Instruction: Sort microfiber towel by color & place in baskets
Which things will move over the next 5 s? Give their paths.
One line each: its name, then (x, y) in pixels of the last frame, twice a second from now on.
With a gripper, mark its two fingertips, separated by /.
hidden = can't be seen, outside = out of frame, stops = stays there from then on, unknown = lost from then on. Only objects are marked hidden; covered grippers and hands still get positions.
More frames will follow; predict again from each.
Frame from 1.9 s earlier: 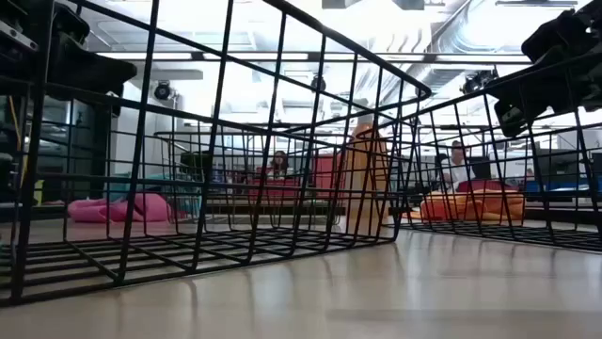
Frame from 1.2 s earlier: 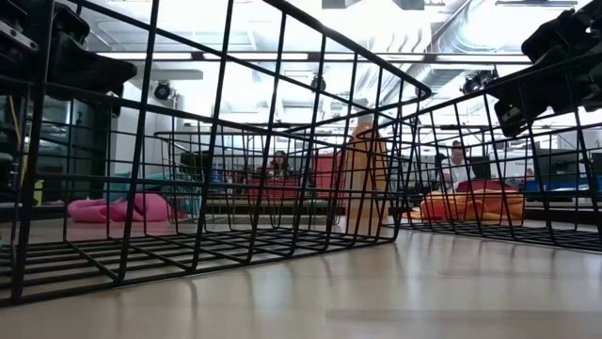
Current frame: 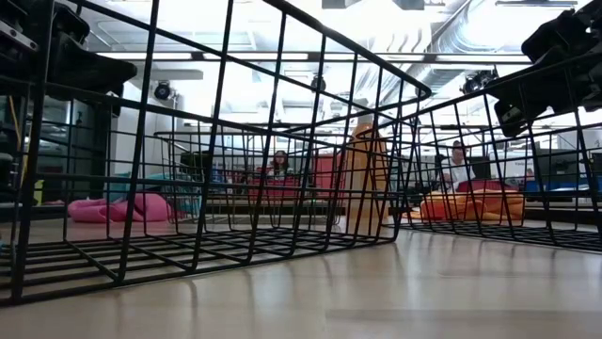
robot's right gripper: (485, 93)/(485, 93) (485, 93)/(485, 93) (485, 93)/(485, 93) (478, 9)/(478, 9) (481, 21)/(481, 21) (456, 105)/(457, 105) (443, 158)/(457, 164) (451, 196)/(475, 197) (461, 203)/(471, 202) (452, 179)/(455, 179) (472, 178)/(488, 179)

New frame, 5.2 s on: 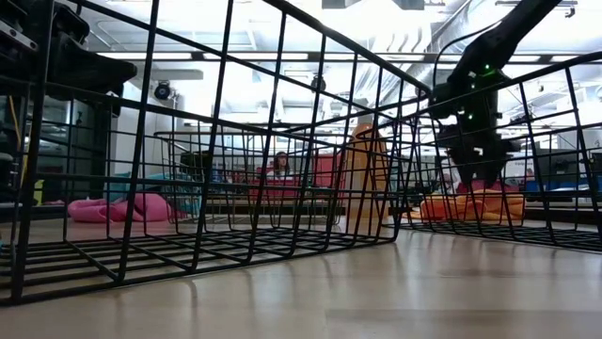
orange towel: (469, 206) (472, 208) (470, 190) (436, 101) (348, 84) (288, 141) (279, 191) stops
robot's right gripper: (466, 187)/(487, 188) (476, 212)/(496, 207) (487, 190)/(487, 190) (450, 79)/(451, 79) (344, 6)/(344, 6) (301, 104)/(301, 104) (285, 72)/(299, 97) outside outside outside outside

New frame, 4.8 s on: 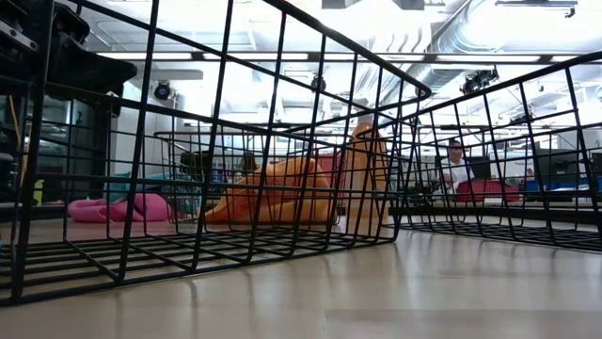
orange towel: hidden hidden (583, 17) (416, 10) (243, 30) (264, 109) (253, 157) (254, 165) (255, 168) stops
robot's right gripper: outside outside outside outside outside outside (270, 89)/(270, 89) (273, 117)/(273, 117) (264, 98)/(288, 114) outside/(364, 35) outside

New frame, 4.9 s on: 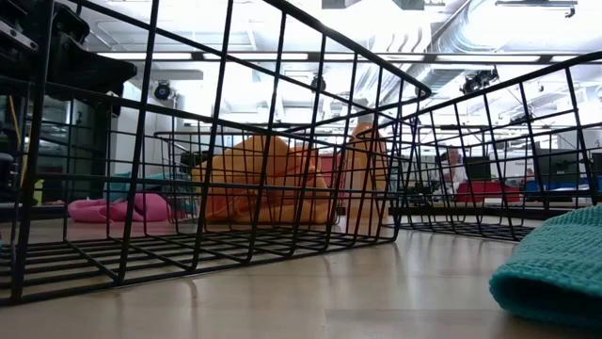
teal towel: (560, 268) (560, 268) (556, 273) (553, 277) (546, 9) (511, 96) (500, 174) (501, 203) stops
robot's left gripper: (133, 73)/(133, 73) (133, 73)/(133, 73) (133, 73)/(133, 73) (133, 73)/(133, 73) (133, 73)/(133, 73) (133, 73)/(133, 73) (133, 73)/(133, 73) (133, 73)/(133, 73) outside (173, 9)/outside (155, 104)/(169, 98)
robot's right gripper: outside outside outside outside outside (501, 53)/(501, 53) (490, 91)/(506, 98) outside outside outside outside/(348, 34)

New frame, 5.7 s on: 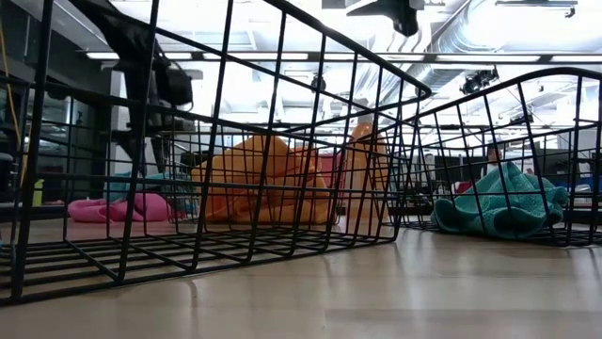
teal towel: (154, 192) (154, 192) (154, 192) (154, 192) (153, 191) (152, 190) (151, 188) (160, 97) (208, 37) (310, 11) (401, 20)
robot's left gripper: (143, 175)/(158, 174) (143, 194)/(159, 193) (153, 175)/(163, 174) (148, 162)/(144, 159) (150, 175)/(149, 178) (154, 188)/(153, 190) (154, 177)/(154, 177) (161, 63)/(161, 63) outside outside outside
robot's right gripper: outside/(346, 16) outside/(347, 12) outside/(347, 13) outside/(347, 15) outside/(347, 16) outside/(347, 17) outside/(348, 18) outside/(348, 14) outside outside outside

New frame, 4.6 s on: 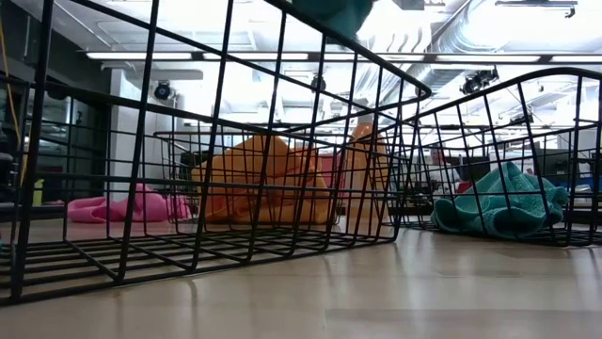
teal towel: (333, 8) (419, 24) (435, 68) (451, 113) (464, 134) (477, 155) (487, 171) stops
robot's left gripper: outside outside outside (428, 55)/(429, 55) (420, 79)/(428, 59) (398, 40)/(404, 16) (342, 47)/(342, 23) (192, 92)/(199, 81) (128, 161)/(135, 159) (132, 179)/(125, 181) (139, 194)/(131, 200)

